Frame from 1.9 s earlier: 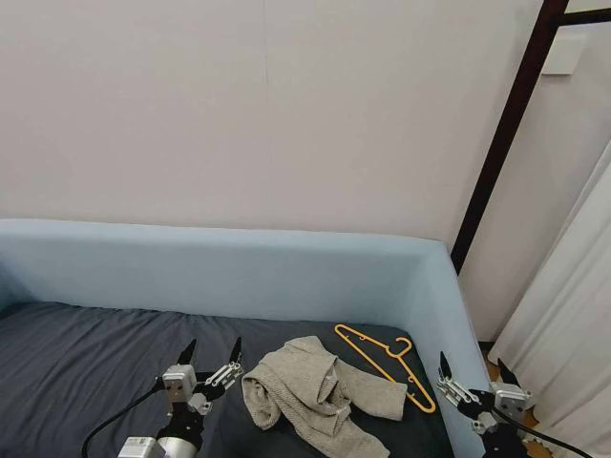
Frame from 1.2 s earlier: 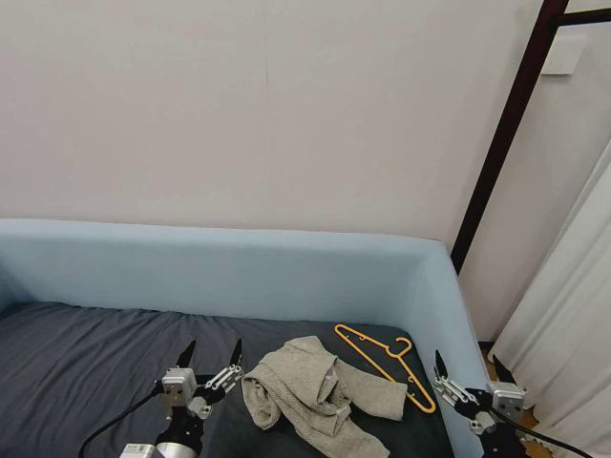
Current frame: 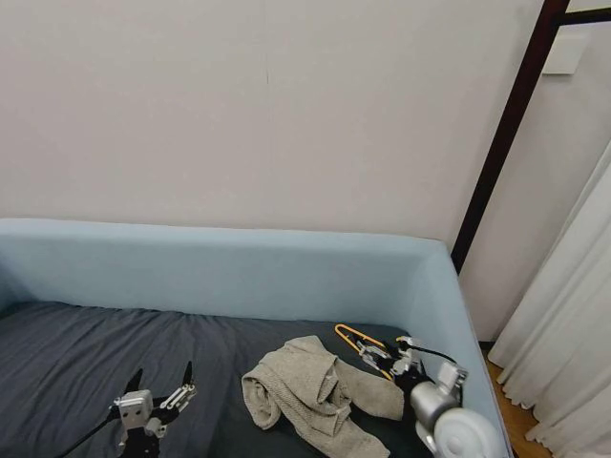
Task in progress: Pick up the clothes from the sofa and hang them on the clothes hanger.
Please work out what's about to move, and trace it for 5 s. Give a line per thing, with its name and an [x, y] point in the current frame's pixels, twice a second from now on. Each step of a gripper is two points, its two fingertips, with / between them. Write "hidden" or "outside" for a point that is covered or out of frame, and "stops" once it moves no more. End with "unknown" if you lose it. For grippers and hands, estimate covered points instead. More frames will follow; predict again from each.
beige knit jacket: [320, 393] [320, 393] [320, 393] [320, 393] [318, 378] [316, 354] [314, 329] [384, 250] [340, 364] [337, 371] [335, 378]
robot's left gripper: [145, 372]/[189, 364] [119, 376]/[167, 366] [120, 379]/[169, 370] [128, 379]/[176, 370] [129, 377]/[176, 368] [124, 371]/[171, 362] [111, 367]/[160, 357] [100, 366]/[149, 355] [98, 365]/[148, 354] [93, 368]/[145, 357] [99, 366]/[150, 355]
robot's right gripper: [386, 344]/[360, 337] [354, 384]/[331, 366] [336, 388]/[314, 370] [330, 382]/[314, 370] [320, 372]/[317, 370] [320, 333]/[319, 333] [352, 227]/[352, 227] [385, 138]/[385, 138] [332, 315]/[331, 315] [309, 430]/[303, 434] [313, 435]/outside

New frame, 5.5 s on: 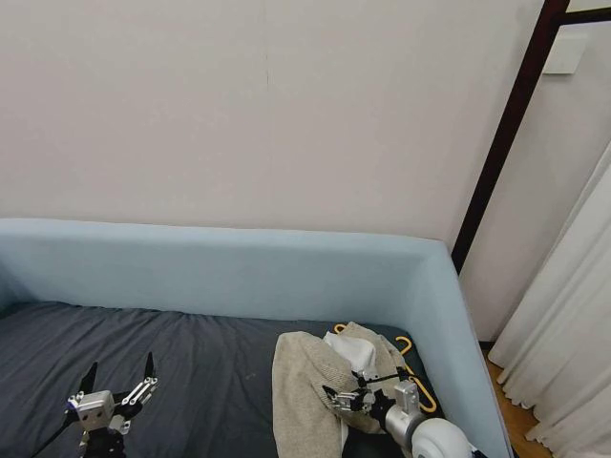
beige knit jacket: [332, 385] [332, 385] [332, 385] [339, 371] [365, 310] [411, 242] [358, 308] [304, 370] [287, 378] stops
robot's left gripper: [97, 366]/[147, 356] [94, 368]/[145, 357] [96, 367]/[146, 356] [103, 364]/[152, 354] [110, 362]/[159, 352] [107, 363]/[155, 353] [86, 368]/[137, 356] [74, 373]/[126, 360] [81, 372]/[133, 359] [87, 374]/[138, 361] [83, 377]/[135, 364]
robot's right gripper: [352, 374]/[326, 385] [345, 377]/[327, 387] [339, 381]/[335, 383] [342, 304]/[342, 304] [382, 180]/[382, 180] [459, 61]/[459, 61] [307, 248]/[307, 248] [263, 371]/[260, 373] [267, 388]/[250, 402] [364, 341]/[337, 355] [378, 333]/[353, 347]

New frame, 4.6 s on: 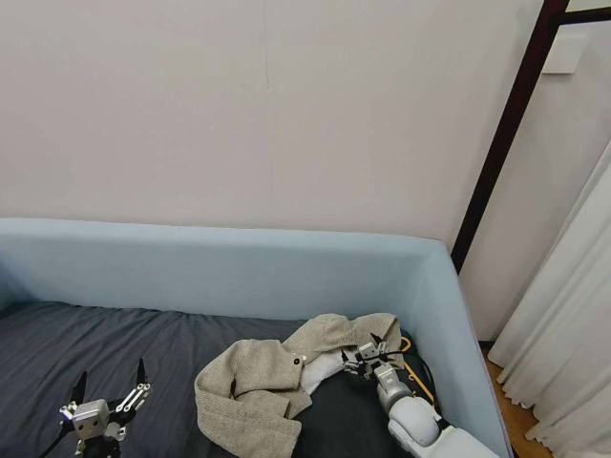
beige knit jacket: [284, 380] [284, 380] [284, 380] [284, 380] [285, 378] [285, 378] [285, 378] [286, 378] [286, 376] [285, 372] [285, 351]
robot's left gripper: [87, 375]/[138, 362] [83, 378]/[134, 364] [85, 379]/[137, 365] [82, 380]/[134, 366] [88, 379]/[140, 366] [89, 380]/[140, 366] [89, 381]/[141, 367] [90, 384]/[141, 370] [92, 383]/[143, 369] [98, 374]/[148, 361] [160, 350]/[203, 353]
robot's right gripper: [369, 337]/[343, 351] [378, 335]/[355, 349] [377, 333]/[352, 344] [384, 335]/[370, 340] [376, 316]/[376, 316] [378, 317]/[374, 319] [382, 313]/[366, 324] [370, 314]/[359, 324] [372, 313]/[372, 313] [349, 280]/[349, 280] [327, 221]/[327, 221]

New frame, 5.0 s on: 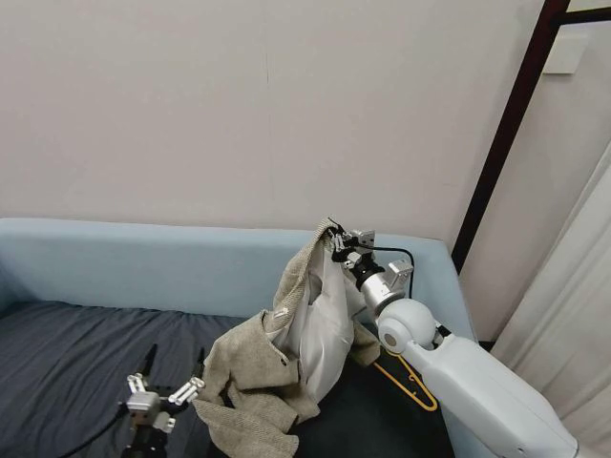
beige knit jacket: [285, 351] [280, 355] [279, 354] [279, 355] [279, 356] [280, 355] [282, 351] [278, 302] [292, 308] [296, 404] [296, 396]
robot's left gripper: [160, 350]/[203, 353] [235, 374]/[268, 390] [249, 370]/[281, 383] [263, 372]/[296, 378] [263, 363]/[288, 365] [255, 361]/[261, 361] [238, 339]/[238, 339] [176, 219]/[176, 219] [165, 173]/[165, 173] [215, 333]/[215, 333] [191, 292]/[191, 292]
robot's right gripper: [327, 221]/[327, 221] [310, 236]/[310, 236] [307, 233]/[307, 233] [309, 235]/[308, 235] [306, 243]/[306, 243] [309, 245]/[309, 245] [318, 238]/[318, 238] [385, 184]/[384, 184] [437, 198]/[437, 198] [411, 337]/[411, 337] [401, 314]/[401, 314]

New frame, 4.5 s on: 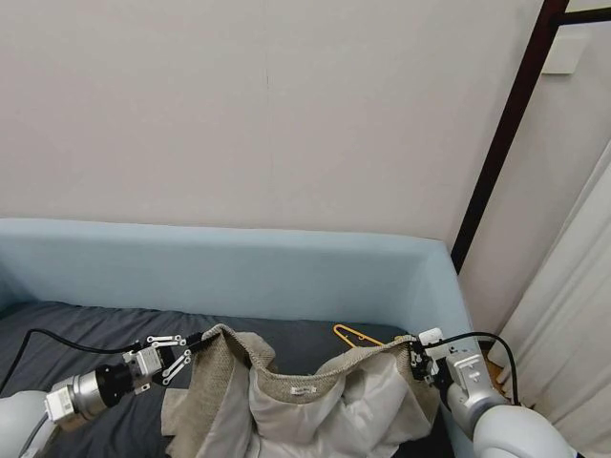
beige knit jacket: [296, 404] [296, 396] [296, 388] [296, 383] [297, 388] [298, 393] [294, 394] [288, 393] stops
orange clothes hanger: [387, 364] [387, 364] [387, 364] [387, 364] [387, 364] [387, 364] [387, 364] [387, 364] [386, 364] [386, 363] [381, 351]
robot's left gripper: [215, 333]/[215, 333] [191, 292]/[191, 292] [151, 223]/[151, 223] [195, 315]/[195, 315] [201, 326]/[201, 326] [198, 320]/[198, 320] [205, 317]/[205, 317] [200, 313]/[201, 313] stops
robot's right gripper: [411, 337]/[411, 337] [401, 314]/[401, 314] [418, 260]/[417, 260] [397, 352]/[397, 352] [383, 377]/[375, 378] [396, 370]/[367, 374] [400, 348]/[371, 356] [408, 350]/[382, 359] [420, 361]/[400, 368] [409, 370]/[403, 372] [409, 356]/[408, 357]

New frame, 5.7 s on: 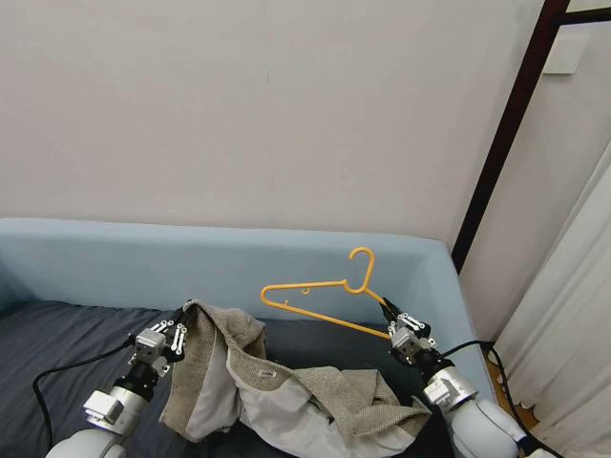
beige knit jacket: [285, 389] [284, 387] [283, 390] [283, 391] [293, 397] [303, 400] [304, 397] [304, 394] stops
orange clothes hanger: [346, 300] [323, 336] [308, 360] [308, 363] [313, 374] [334, 380] [343, 372] [336, 365] [329, 357] [321, 353] [312, 350]
robot's left gripper: [191, 304]/[191, 304] [188, 301]/[189, 301] [187, 304]/[187, 304] [187, 306]/[187, 306] [208, 323]/[208, 323] [234, 341]/[235, 341] [280, 357]/[280, 357] [304, 376]/[304, 376] [309, 385]/[309, 385] [269, 369]/[269, 369] [289, 357]/[289, 358]
robot's right gripper: [385, 302]/[384, 303] [363, 329]/[362, 331] [347, 352]/[346, 353] [339, 357]/[338, 358] [341, 374]/[340, 375] [375, 389]/[374, 390] [393, 394]/[391, 395] [373, 367]/[371, 368] [355, 359]/[354, 360] [348, 343]/[346, 344] [337, 351]/[336, 352]

